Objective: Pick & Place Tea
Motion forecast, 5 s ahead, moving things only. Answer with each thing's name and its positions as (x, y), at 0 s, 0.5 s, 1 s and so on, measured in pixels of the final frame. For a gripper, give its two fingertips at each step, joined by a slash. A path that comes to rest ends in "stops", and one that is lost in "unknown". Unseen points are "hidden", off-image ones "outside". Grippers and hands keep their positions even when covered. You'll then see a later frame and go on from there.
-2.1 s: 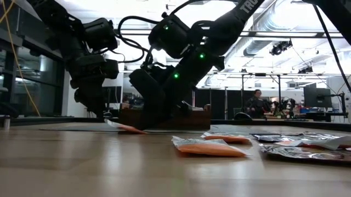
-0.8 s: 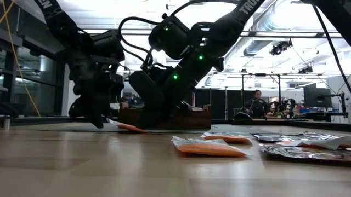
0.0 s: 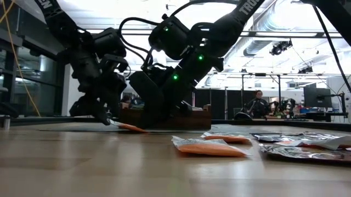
orange and white tea packet: (129, 126) (129, 127) (127, 129) (133, 107) (146, 74) (154, 57) (153, 57) (153, 58) (151, 59) (155, 61) (167, 66)
robot's left gripper: (109, 125)/(119, 113) (108, 132)/(118, 120) (111, 126)/(111, 126) (121, 105)/(121, 105) (136, 68)/(136, 68) (144, 52)/(144, 52) (143, 53)/(143, 53) stops
robot's right gripper: (138, 128)/(138, 128) (139, 128)/(139, 128) (136, 123)/(136, 124) (138, 60)/(138, 61) (153, 28)/(154, 30) (157, 31)/(162, 41) (160, 36)/(165, 46) (152, 41)/(157, 50) (154, 44)/(157, 48) (155, 46)/(155, 46) (160, 53)/(160, 53)

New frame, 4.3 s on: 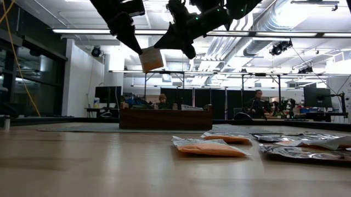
orange and white tea packet: (151, 59) (162, 64) (173, 69) (185, 74) (191, 90) (191, 103) (191, 113) stops
robot's left gripper: (142, 54)/(142, 54) (142, 54)/(142, 54) (133, 60)/(133, 61) (126, 68)/(129, 65) (145, 52)/(148, 44) (147, 48)/(151, 40) (147, 49)/(151, 41) (156, 50)/(159, 40) (191, 54)/(194, 40) (230, 44)/(232, 28) (252, 50)/(255, 34)
robot's right gripper: (155, 46)/(155, 46) (156, 48)/(156, 48) (171, 65)/(171, 65) (188, 64)/(188, 64) (198, 80)/(198, 80) (194, 93)/(194, 93) (197, 96)/(199, 98) (207, 80)/(211, 87) (237, 59)/(243, 65) (265, 54)/(272, 59) (281, 61)/(289, 65)

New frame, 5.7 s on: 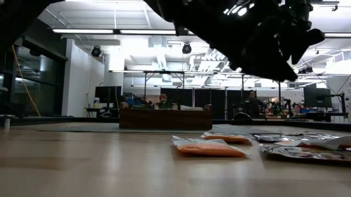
shiny foil tea packet: (312, 136) (312, 136) (312, 136) (312, 136) (306, 135) (302, 135) (302, 135) (302, 135) (300, 133) stops
robot's left gripper: (285, 75)/(296, 73) (291, 97)/(306, 94) (293, 105)/(310, 101) (294, 122)/(313, 119) (264, 155)/(282, 157) (260, 153)/(277, 155) (260, 153)/(277, 155) (260, 153)/(277, 155) (260, 153)/(277, 155) (260, 154)/(277, 155) (267, 136)/(283, 136)
robot's right gripper: (288, 62)/(295, 65) (299, 62)/(307, 63) (299, 63)/(306, 64) (298, 63)/(305, 64) (298, 58)/(306, 62) (293, 98)/(301, 103) (285, 115)/(289, 121) (294, 128)/(299, 134) (298, 126)/(301, 135) (302, 134)/(303, 134) (309, 137)/(309, 138)

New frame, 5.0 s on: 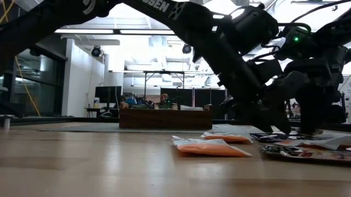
shiny foil tea packet: (300, 132) (298, 132) (297, 132) (288, 131) (289, 131) (289, 131) (282, 123) (243, 78) (213, 58) (197, 75) (181, 91)
robot's left gripper: (266, 138)/(283, 139) (254, 105)/(266, 102) (227, 75)/(234, 72) (228, 41)/(234, 33) outside outside (164, 15)/(166, 1) (125, 22)/(126, 8) (111, 26)/(111, 11) (108, 22)/(106, 7) (108, 23)/(105, 6)
robot's right gripper: (309, 137)/(309, 137) (312, 140)/(312, 140) (311, 140)/(311, 140) (307, 145)/(307, 145) (307, 145)/(307, 145) (306, 145)/(306, 145) (304, 130)/(304, 130) (262, 66)/(262, 66) (204, 56)/(204, 56) (175, 82)/(175, 82) (173, 89)/(173, 89)

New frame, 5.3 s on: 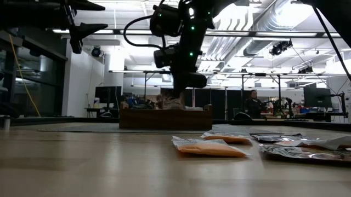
shiny foil tea packet: (172, 101) (167, 108) (166, 115) hidden hidden hidden hidden hidden hidden hidden hidden
robot's left gripper: (108, 25)/(106, 9) (108, 25)/(106, 9) (108, 25)/(106, 9) (108, 26)/(106, 10) (108, 30)/(106, 14) (110, 36)/(109, 20) (121, 42)/(119, 26) (149, 42)/(145, 24) (214, 44)/(214, 20) (332, 49)/outside outside
robot's right gripper: (176, 96)/(176, 96) (171, 97)/(171, 97) (171, 105)/(171, 105) (173, 109)/(171, 104) (182, 86)/(183, 82) (215, 57)/(216, 60) (259, 65)/(258, 65) (298, 74)/(298, 74) (295, 79)/(295, 79) (294, 81)/(294, 81) (291, 78)/(291, 78)

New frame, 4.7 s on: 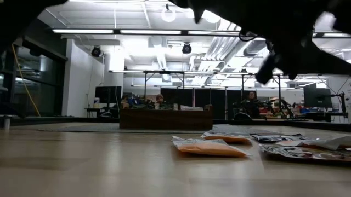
robot's left gripper: outside outside outside outside outside (324, 151)/outside (276, 152)/(296, 155) (273, 154)/(292, 156) stops
robot's right gripper: (291, 80)/(291, 80) (289, 78)/(289, 78) (284, 77)/(284, 77) (284, 77)/(284, 77) (284, 77)/(284, 77) (285, 77)/(285, 77) (284, 76)/(284, 76) (288, 96)/(288, 96) (297, 120)/(298, 122) (305, 132)/(308, 135) (310, 136)/(316, 143)

